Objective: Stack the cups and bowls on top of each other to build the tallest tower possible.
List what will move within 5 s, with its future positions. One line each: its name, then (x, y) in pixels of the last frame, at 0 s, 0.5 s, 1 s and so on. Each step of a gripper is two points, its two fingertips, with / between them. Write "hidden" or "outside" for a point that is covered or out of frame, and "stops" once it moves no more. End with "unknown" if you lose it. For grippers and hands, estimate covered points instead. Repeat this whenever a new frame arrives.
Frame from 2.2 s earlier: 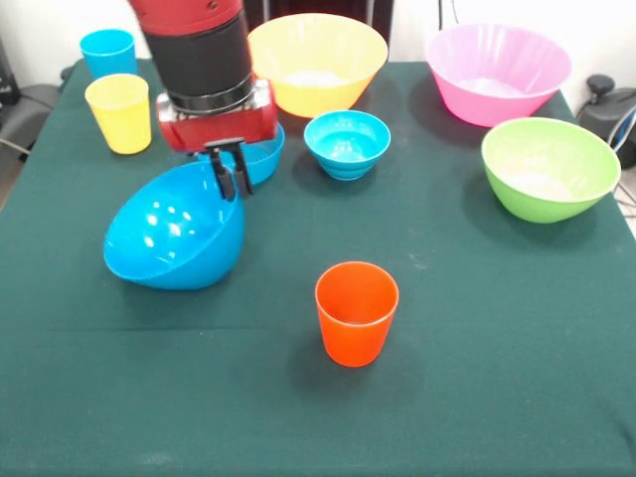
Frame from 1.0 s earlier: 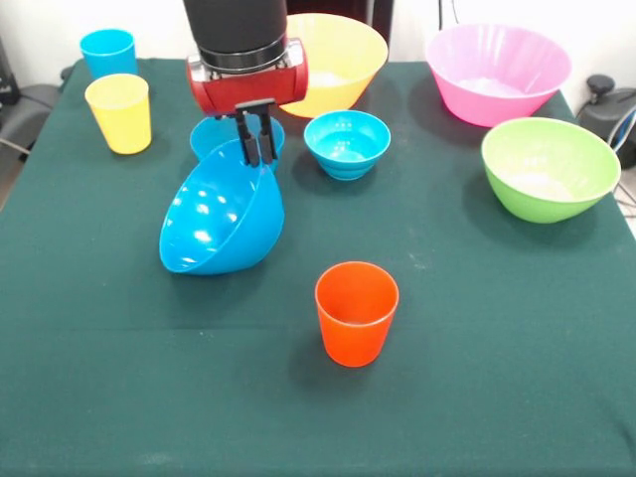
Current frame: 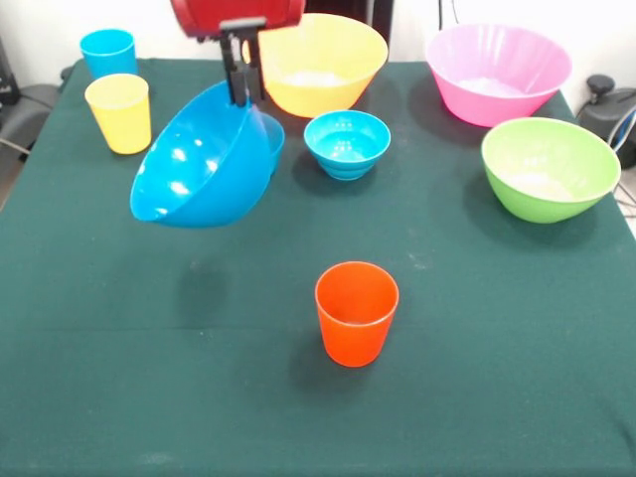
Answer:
large blue bowl: (204, 161) (247, 135) (330, 132) (372, 142) (376, 144) (362, 144) (360, 149) (384, 175) (387, 187) (369, 195) (344, 198)
gripper: (255, 100)/(255, 100) (302, 66)/(302, 66) (395, 62)/(395, 62) (437, 79)/(437, 79) (438, 82)/(438, 82) (421, 82)/(421, 82) (420, 89)/(420, 89) (454, 114)/(454, 114) (454, 129)/(454, 129) (441, 137)/(441, 137) (395, 148)/(395, 148)

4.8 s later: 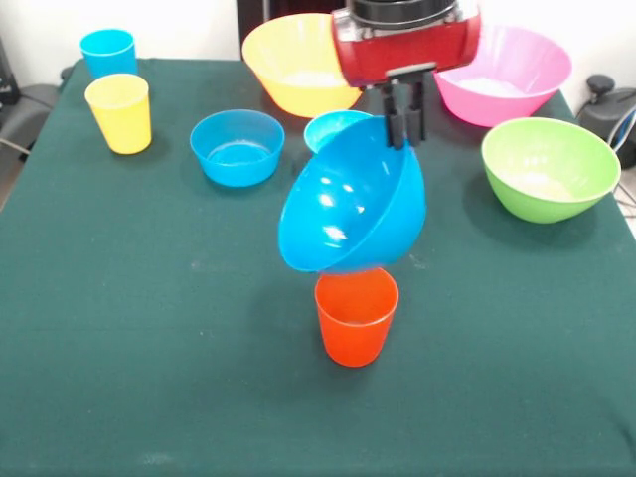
large blue bowl: (354, 199) (334, 198) (332, 195) (339, 194) (337, 169) (330, 158) (326, 174) (339, 196) (344, 217) (341, 233) (342, 233)
gripper: (416, 143)/(416, 143) (394, 151)/(394, 151) (399, 152)/(399, 152) (404, 151)/(404, 151) (397, 125)/(397, 125) (389, 92)/(389, 92) (383, 108)/(383, 108) (399, 136)/(399, 136) (404, 159)/(404, 159) (400, 179)/(400, 179) (399, 180)/(399, 180)

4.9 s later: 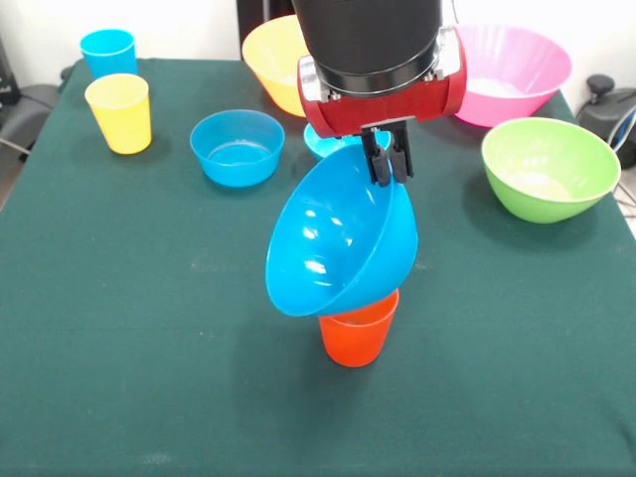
large blue bowl: (342, 233) (341, 233) (340, 235) (365, 242) (459, 268) (513, 292) (500, 299) stops
orange cup: (356, 312) (356, 312) (355, 312) (358, 312) (390, 314) (403, 310) (371, 302) (356, 279) (344, 258) (340, 251) (345, 259)
gripper: (399, 180)/(399, 180) (399, 180)/(399, 180) (399, 182)/(399, 182) (411, 194)/(391, 198) (429, 193)/(376, 202) (431, 192)/(379, 201) (434, 196)/(382, 205) (447, 176)/(396, 186) (452, 167)/(400, 176) (449, 208)/(398, 217) (442, 250)/(397, 258)

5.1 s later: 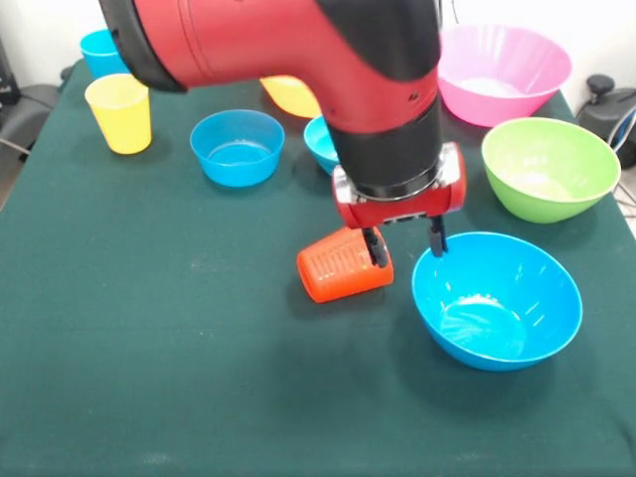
large blue bowl: (497, 300) (497, 300) (497, 300) (498, 300) (488, 294) (456, 291) (429, 304) (438, 301) (500, 307) stops
orange cup: (347, 261) (352, 271) (354, 275) (353, 273) (351, 269) (345, 260) (341, 254) (342, 255) (346, 261) (350, 268) (351, 269)
gripper: (438, 254)/(395, 261) (436, 266)/(394, 273) (448, 274)/(406, 282) (468, 280)/(426, 288) (470, 297)/(427, 305) (448, 333)/(406, 339) (419, 346)/(378, 350) (424, 336)/(382, 340) (451, 301)/(407, 307) (464, 273)/(417, 280) (462, 270)/(414, 276)

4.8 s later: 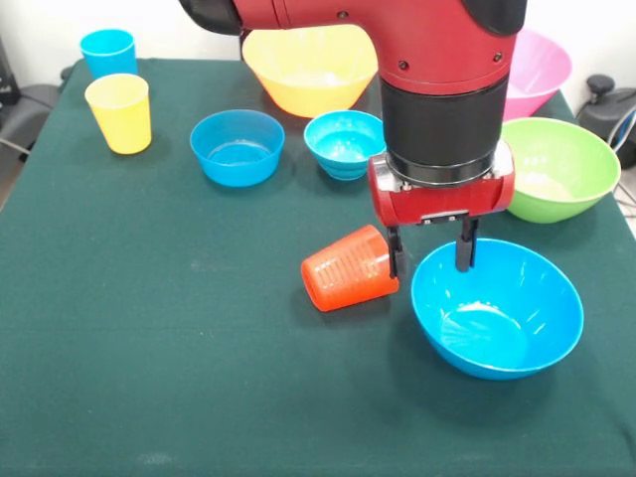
gripper: (462, 269)/(415, 276) (459, 273)/(411, 279) (442, 307)/(395, 312) (414, 322)/(369, 325) (403, 323)/(359, 326) (410, 323)/(366, 326) (415, 314)/(370, 318) (409, 297)/(362, 301) (402, 293)/(354, 297) (431, 287)/(385, 291) (484, 271)/(438, 276)

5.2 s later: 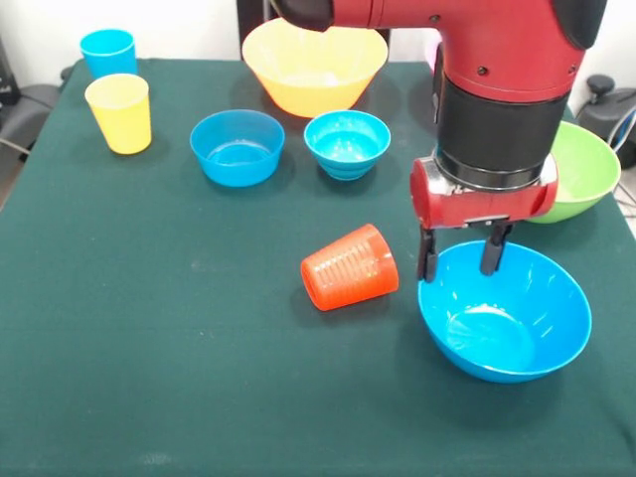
large blue bowl: (505, 311) (505, 311) (505, 311) (505, 311) (505, 311) (505, 311) (505, 311) (505, 311) (505, 311) (497, 305) (477, 289)
gripper: (487, 273)/(442, 278) (468, 281)/(422, 285) (429, 282)/(383, 285) (432, 280)/(386, 282) (450, 274)/(405, 277) (455, 276)/(411, 280) (456, 283)/(412, 286) (455, 286)/(411, 290) (452, 294)/(409, 297) (439, 306)/(399, 309) (435, 312)/(396, 315)

